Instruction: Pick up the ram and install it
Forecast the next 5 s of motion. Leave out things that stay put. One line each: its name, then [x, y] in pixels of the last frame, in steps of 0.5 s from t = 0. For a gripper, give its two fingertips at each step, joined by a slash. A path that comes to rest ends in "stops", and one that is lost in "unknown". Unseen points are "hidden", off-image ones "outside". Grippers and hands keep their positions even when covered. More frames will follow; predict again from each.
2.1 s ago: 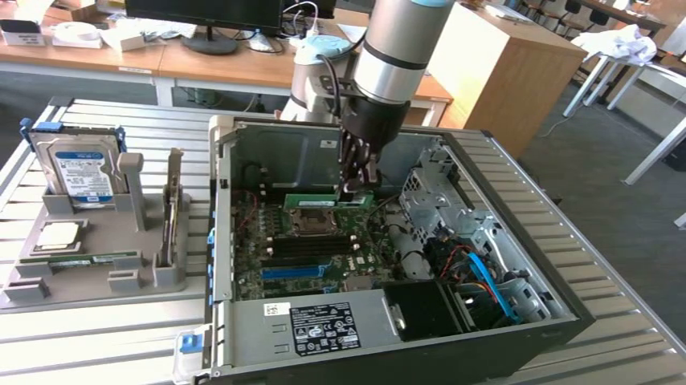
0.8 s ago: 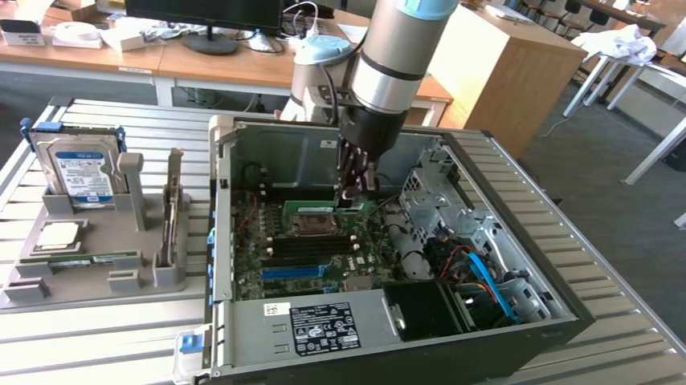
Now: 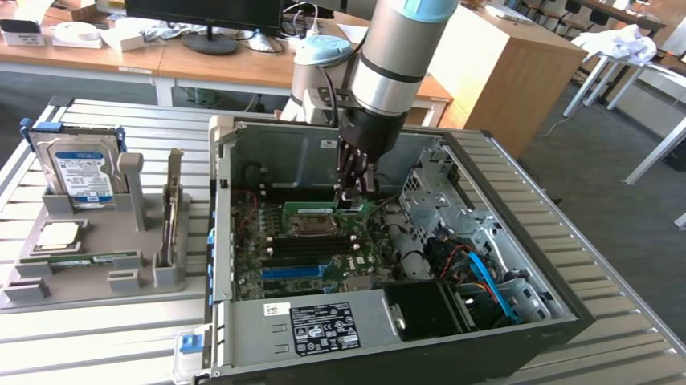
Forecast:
green RAM stick: [327, 210] [327, 210] [327, 211] [327, 213] [326, 216] [326, 219] [325, 221] [323, 225] stops
gripper: [341, 207]/[342, 208] [341, 207]/[342, 208] [341, 208]/[342, 209] [341, 211]/[341, 211] [340, 214]/[340, 215] [339, 217]/[339, 217] [338, 220]/[338, 220] [337, 222]/[337, 223] stops

